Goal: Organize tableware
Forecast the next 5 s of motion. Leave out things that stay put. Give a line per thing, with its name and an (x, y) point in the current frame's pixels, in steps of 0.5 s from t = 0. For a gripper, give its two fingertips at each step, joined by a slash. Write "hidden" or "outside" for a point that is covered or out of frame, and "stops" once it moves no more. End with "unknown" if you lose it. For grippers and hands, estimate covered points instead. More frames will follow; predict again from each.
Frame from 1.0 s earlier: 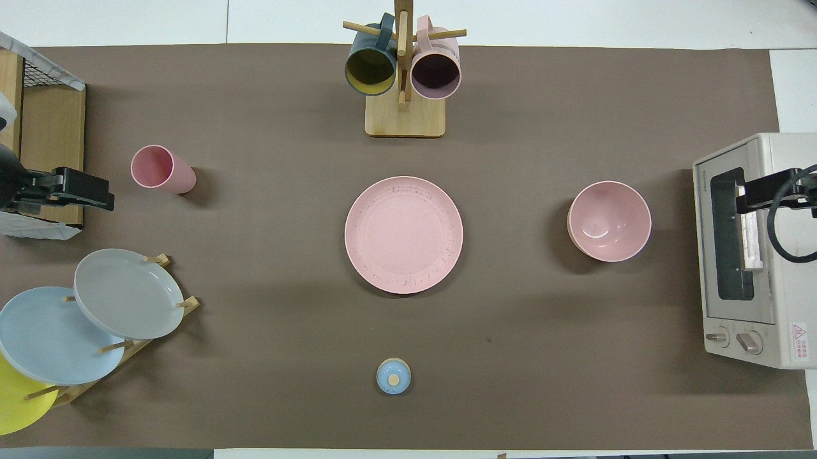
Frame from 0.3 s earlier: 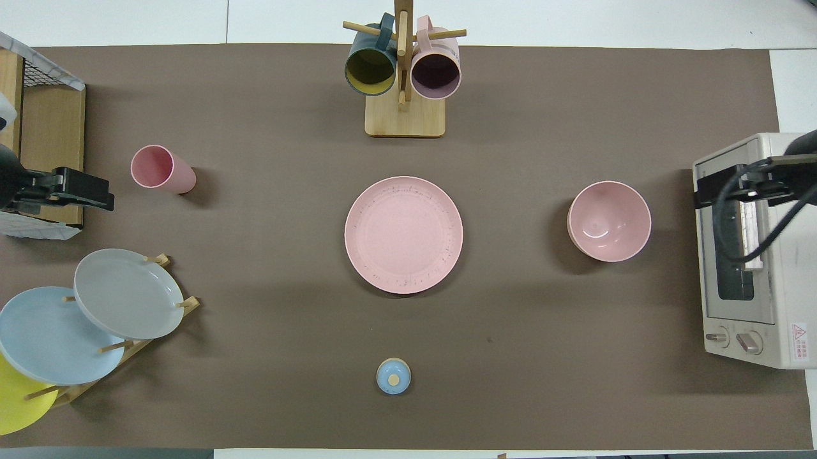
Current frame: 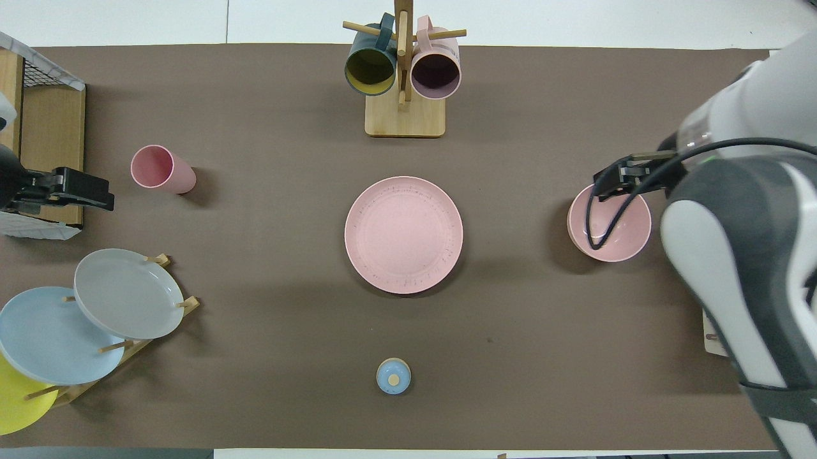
pink bowl: (609, 221) (609, 221) (609, 221) (610, 221) (611, 222) hidden (404, 239) stops
pink cup: (162, 170) (162, 170) (162, 170) (162, 170) (162, 170) (162, 170) (162, 170) (162, 170) (159, 170) (195, 174) (293, 185)
robot's left gripper: (106, 202)/(36, 205) (106, 202)/(36, 205) (106, 202)/(36, 205) (106, 202)/(36, 205) (105, 199)/(35, 203) (149, 168)/(91, 172) (186, 157)/(137, 161) (195, 168)/(150, 173) (174, 173)/(169, 174) (166, 159)/(164, 159) (306, 168)/(304, 169)
robot's right gripper: (662, 191)/(601, 194) (579, 221)/(531, 223) (576, 237)/(547, 240) (575, 235)/(569, 237) (548, 227)/(546, 228) (405, 240)/(403, 240) (369, 244)/(367, 244) (371, 237)/(368, 237) (403, 218)/(369, 215) (594, 176)/(527, 179) (767, 203)/(694, 206)

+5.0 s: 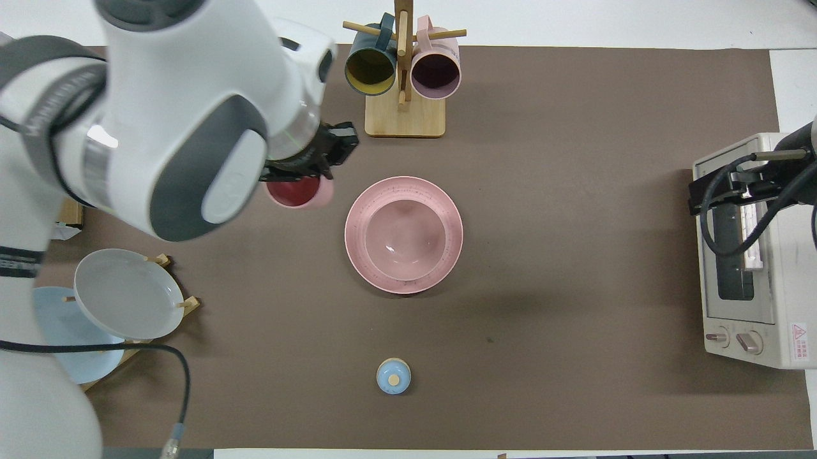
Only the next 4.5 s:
pink cup: (299, 186) (377, 212) hidden hidden hidden (406, 235) stops
robot's left gripper: (320, 171)/(317, 172) (406, 205)/(403, 206) (416, 218)/(414, 219) (419, 224)/(417, 225) (423, 226)/(419, 228) (434, 209)/(392, 230) (268, 153)/(206, 184) (88, 181)/(18, 194) (105, 183)/(35, 190) (101, 218)/(26, 223)
robot's right gripper: (768, 204)/(695, 207) (770, 217)/(700, 220) (780, 218)/(710, 221) (797, 215)/(727, 215) (815, 213)/(745, 211) (813, 213)/(742, 211) (816, 213)/(746, 211) stops

